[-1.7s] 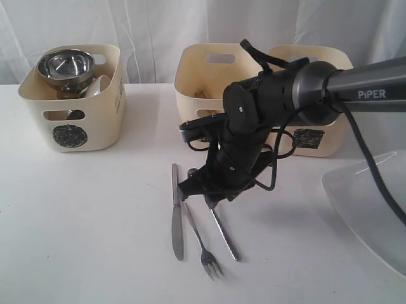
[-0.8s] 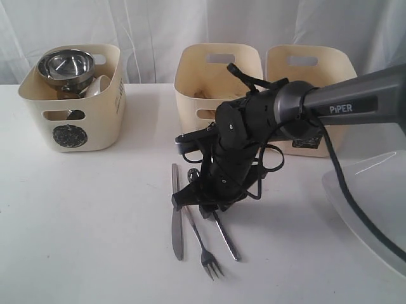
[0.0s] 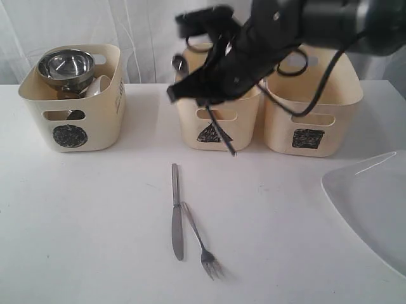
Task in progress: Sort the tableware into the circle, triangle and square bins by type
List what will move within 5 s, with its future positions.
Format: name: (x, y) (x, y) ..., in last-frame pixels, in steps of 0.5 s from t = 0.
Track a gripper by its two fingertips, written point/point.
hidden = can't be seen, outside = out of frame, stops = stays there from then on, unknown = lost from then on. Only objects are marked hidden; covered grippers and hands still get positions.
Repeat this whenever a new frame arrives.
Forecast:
metal spoon: (206, 105) (225, 64) (238, 41) (221, 99) (217, 111) stops
metal fork: (202, 243) (202, 243) (202, 243) (202, 243) (202, 243) (202, 243) (202, 243) (210, 237) (216, 178) (232, 77) (264, 28)
metal table knife: (177, 213) (177, 213) (177, 213) (177, 213) (177, 213) (177, 213) (177, 213) (163, 213) (142, 212) stops
robot's right gripper: (202, 104)/(205, 103) (241, 6)/(244, 7) (239, 34)/(242, 35) (228, 63)/(243, 64) (201, 181)/(202, 181) (197, 244)/(211, 234) (186, 248)/(210, 233) (200, 238)/(203, 236) (211, 192)/(214, 190) (235, 58)/(238, 58) (252, 23)/(254, 24)

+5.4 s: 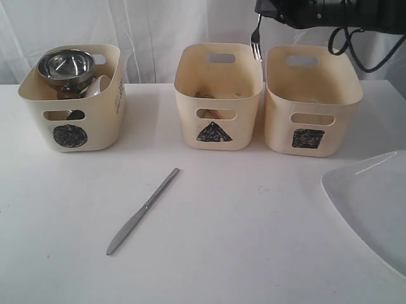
metal fork: (260, 15) (231, 61) (217, 110) stops
metal table knife: (142, 212) (142, 212) (142, 212) (142, 212) (142, 212) (154, 215) (165, 204) (174, 194) stops
robot's right gripper: (256, 9)/(259, 10) (229, 41)/(233, 41) (211, 38)/(220, 39) (139, 162)/(139, 162) (132, 204)/(132, 204) (143, 228)/(143, 228) (165, 200)/(165, 199) (154, 201)/(171, 170) (162, 209)/(177, 178) (170, 226)/(183, 200) (173, 212)/(180, 195)

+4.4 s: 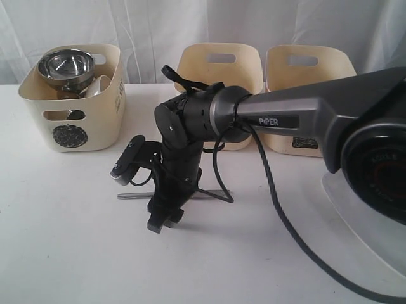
metal table knife: (174, 194) (174, 194) (174, 194) (175, 194) (175, 193) (169, 174) (176, 131) (202, 53) (214, 46) (214, 106) (214, 106)
robot's right gripper: (170, 226)/(184, 196) (176, 222)/(184, 206) (165, 192)/(172, 177) (168, 201)/(173, 186) (167, 193)/(168, 189) (159, 172)/(161, 168) (154, 121)/(158, 120) (197, 20)/(201, 22) (217, 37)/(221, 38) (206, 46)/(212, 50) (394, 53)/(394, 53)

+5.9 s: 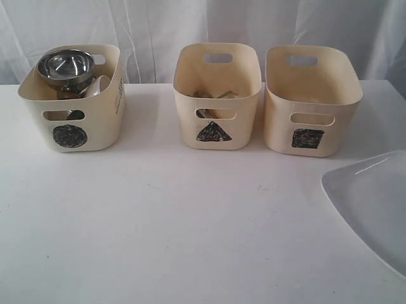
white square plate: (395, 214) (384, 219) (373, 223) (362, 228) (345, 187) (329, 146) (342, 49) (355, 11) (345, 23) (342, 43) (332, 62)
robot's right gripper: outside outside outside outside outside outside outside outside outside outside (375, 2)/(388, 2)

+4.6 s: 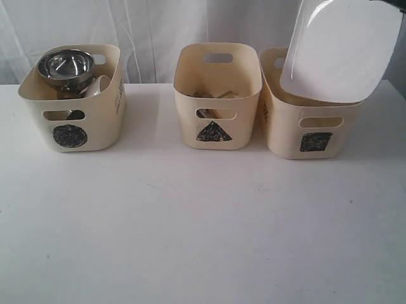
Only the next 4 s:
white square plate: (341, 47) (331, 67) (329, 81) stops
robot's right gripper: outside (371, 3)/(391, 3) outside outside outside outside outside outside outside

